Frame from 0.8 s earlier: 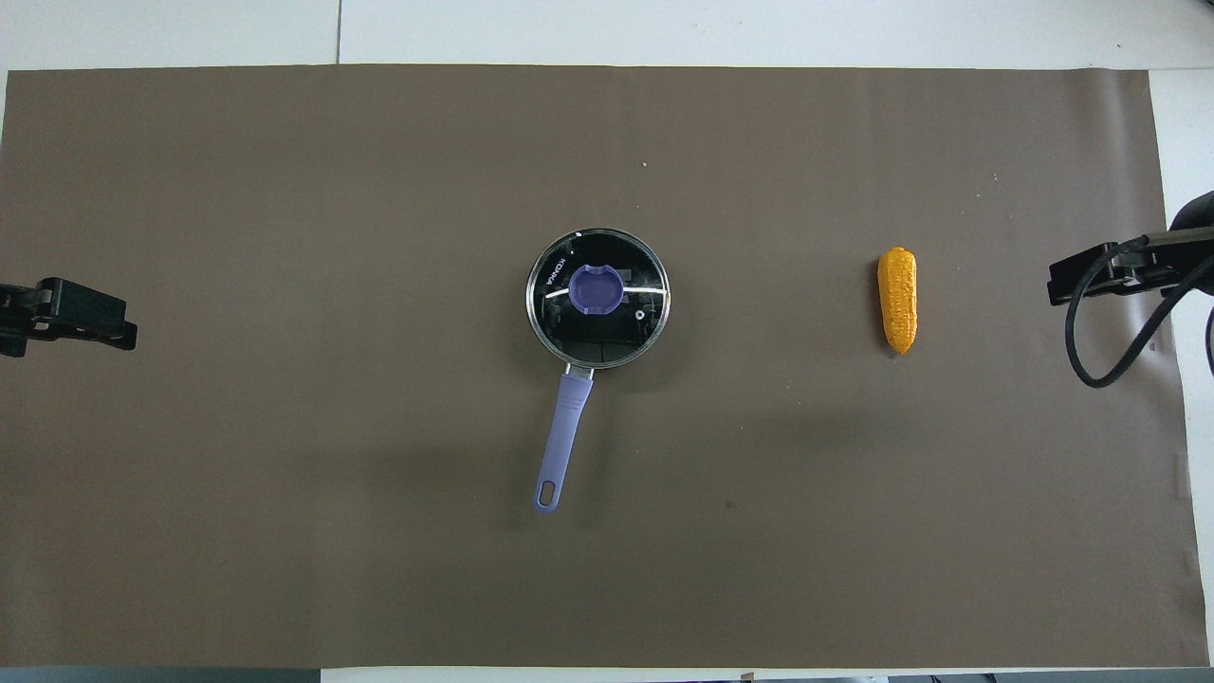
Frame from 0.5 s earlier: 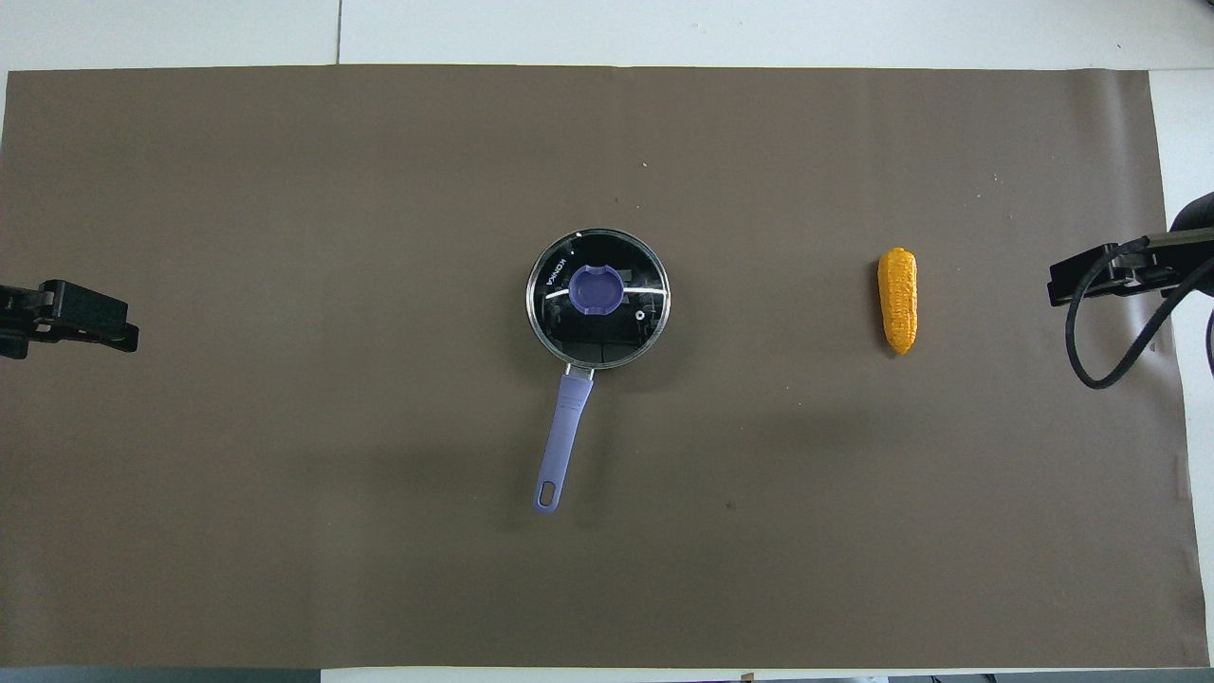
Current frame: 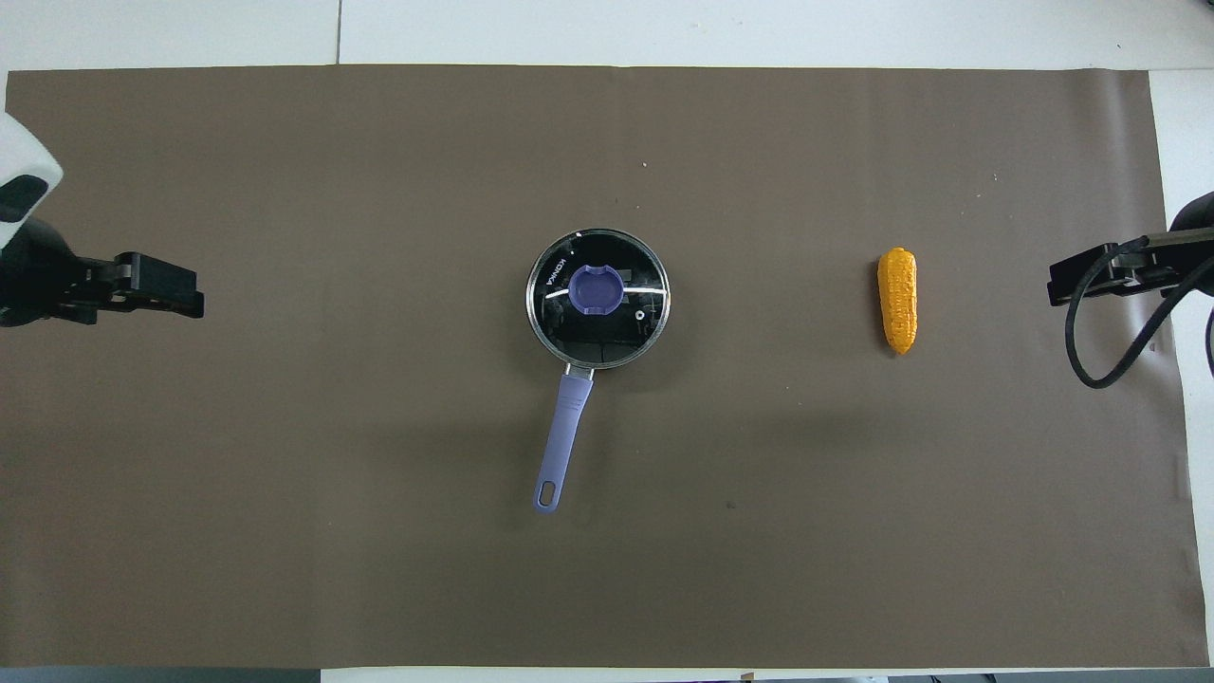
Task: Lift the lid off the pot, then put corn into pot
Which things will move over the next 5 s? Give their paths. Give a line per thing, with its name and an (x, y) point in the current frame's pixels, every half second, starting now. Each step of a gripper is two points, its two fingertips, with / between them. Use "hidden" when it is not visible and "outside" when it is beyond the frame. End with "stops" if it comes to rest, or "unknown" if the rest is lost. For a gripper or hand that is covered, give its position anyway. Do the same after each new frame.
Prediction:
yellow corn cob: (897, 300) (897, 300) (897, 300) (897, 300) (897, 300) (897, 300) (897, 298) (906, 283) (866, 276) (821, 269) (763, 272)
robot's left gripper: (197, 302)/(95, 310) (495, 255)/(408, 265) (618, 265)/(538, 265) (633, 287)/(558, 271) (628, 283)/(555, 266) (625, 280)/(552, 263) (624, 282)/(554, 265) (621, 283)/(560, 268) (619, 284)/(570, 272) (618, 284)/(569, 272) (591, 278)/(539, 269)
robot's right gripper: (1163, 284)/(1059, 292) (1163, 284)/(1059, 292) (1164, 290)/(1060, 298) (1095, 271)/(1002, 279) (947, 279)/(879, 287) (929, 298)/(868, 304) (915, 297)/(887, 301) (923, 282)/(893, 287) (909, 273)/(877, 277) (828, 265)/(795, 268) (801, 270)/(768, 274)

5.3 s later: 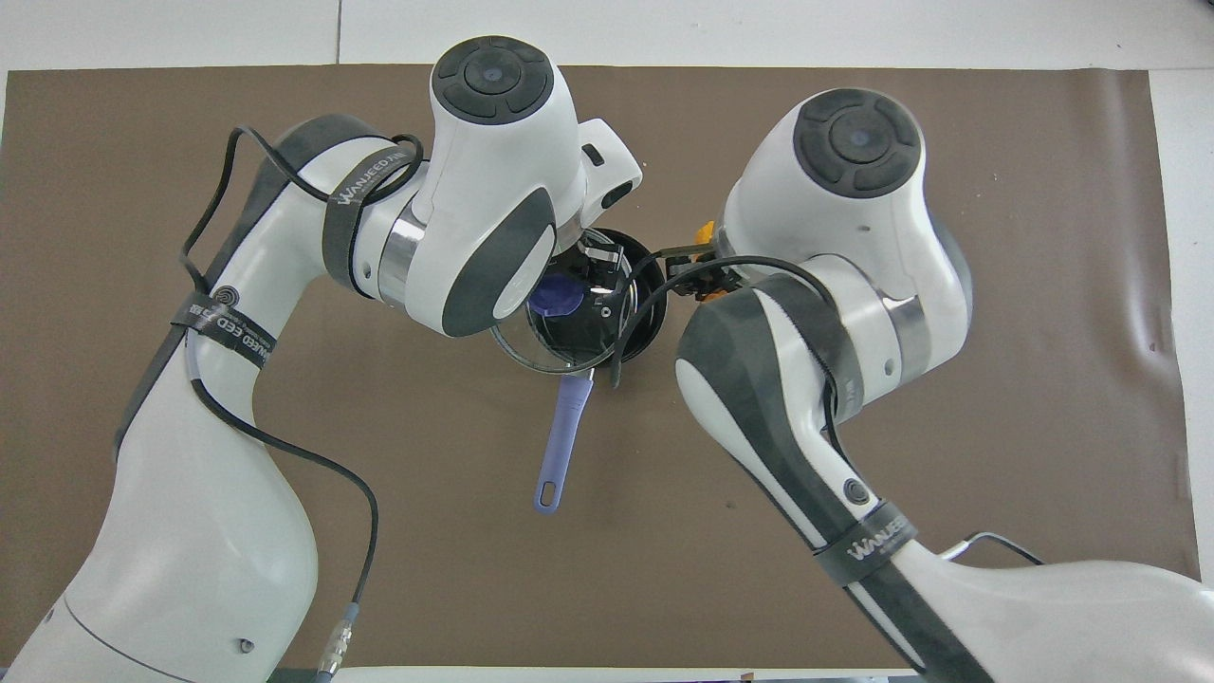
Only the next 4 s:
glass lid with purple knob: (560, 300) (379, 249) (194, 252) (203, 309) (216, 337) stops
yellow corn cob: (713, 285) (657, 305) hidden hidden (595, 305) stops
robot's left gripper: (583, 282)/(531, 274) (403, 225)/(346, 227) (195, 231)/(143, 236) (208, 294)/(160, 298) (221, 319)/(176, 323) (220, 316)/(154, 322) (185, 277)/(107, 278) (95, 318)/outside (168, 348)/(70, 349)
robot's right gripper: (732, 288)/(699, 290) (682, 312)/(649, 314) (620, 322)/(589, 323) (603, 306)/(572, 308) (612, 292)/(582, 291) (646, 281)/(575, 280) (866, 237)/(780, 240) (1077, 269)/(976, 283) (1191, 312)/(1090, 328)

